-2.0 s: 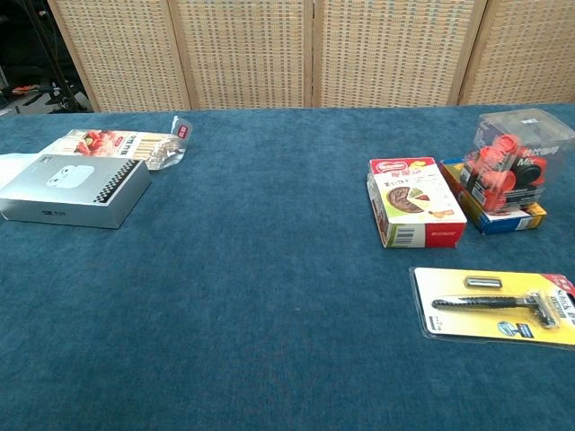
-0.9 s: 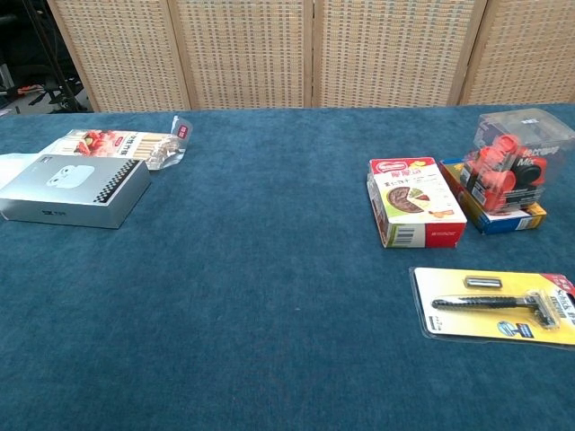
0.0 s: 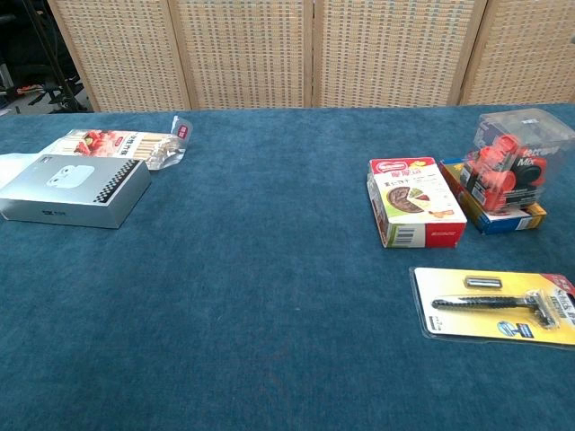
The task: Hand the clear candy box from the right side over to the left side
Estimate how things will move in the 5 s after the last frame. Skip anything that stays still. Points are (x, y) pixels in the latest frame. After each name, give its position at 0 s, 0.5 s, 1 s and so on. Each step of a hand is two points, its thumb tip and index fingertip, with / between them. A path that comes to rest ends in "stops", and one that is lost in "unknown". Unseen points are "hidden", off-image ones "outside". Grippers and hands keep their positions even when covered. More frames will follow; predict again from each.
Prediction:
clear candy box with red and black capsules: (515, 161) (515, 161) (515, 161) (512, 157) (496, 143) (442, 114) (358, 108) (286, 150) (235, 172) (231, 191) (232, 195)
right robot hand: outside (544, 149)/(499, 68) (550, 169)/(504, 103) (543, 174)/(509, 115) (525, 157)/(504, 100) (470, 125)/(447, 68) (380, 119)/(359, 61) (301, 159)/(290, 104) (248, 183)/(240, 130) (252, 202)/(236, 142) (301, 163)/(277, 98)

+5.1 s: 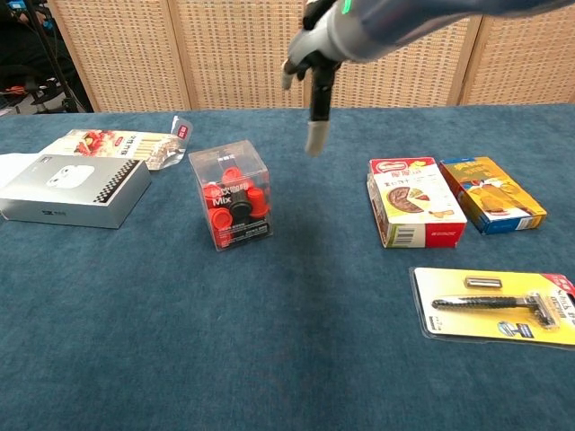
clear candy box with red and black capsules: (232, 195) (232, 195) (232, 195) (232, 195) (232, 195) (232, 195) (231, 196) (226, 196) (207, 149) (122, 147) (32, 186)
left robot hand: outside outside outside (37, 172)/(79, 58) (124, 169)/(160, 78) (212, 193)/(238, 118) (228, 204)/(246, 136) (224, 203)/(239, 155) (203, 156)/(223, 100) (94, 155)/(151, 94) (0, 190)/(61, 135)
right robot hand: (313, 153)/(287, 87) (517, 98)/(553, 0) outside outside outside outside outside outside outside outside outside

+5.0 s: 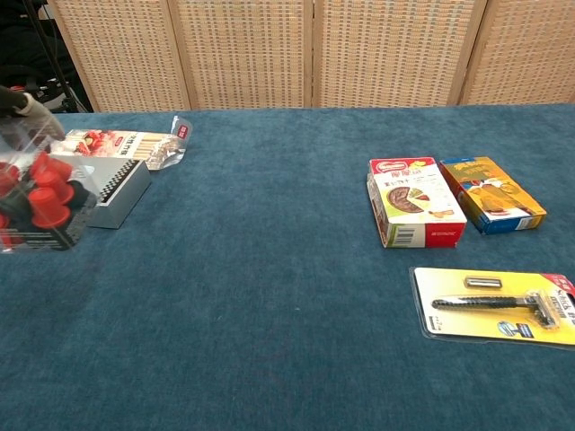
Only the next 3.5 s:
clear candy box with red and black capsules: (32, 186) (1, 221) (2, 221) (5, 216) (5, 216) (13, 224) stops
left robot hand: (0, 190)/(61, 135) outside outside (0, 224)/(16, 171) (0, 224)/(9, 168) (0, 217)/(6, 148) outside outside

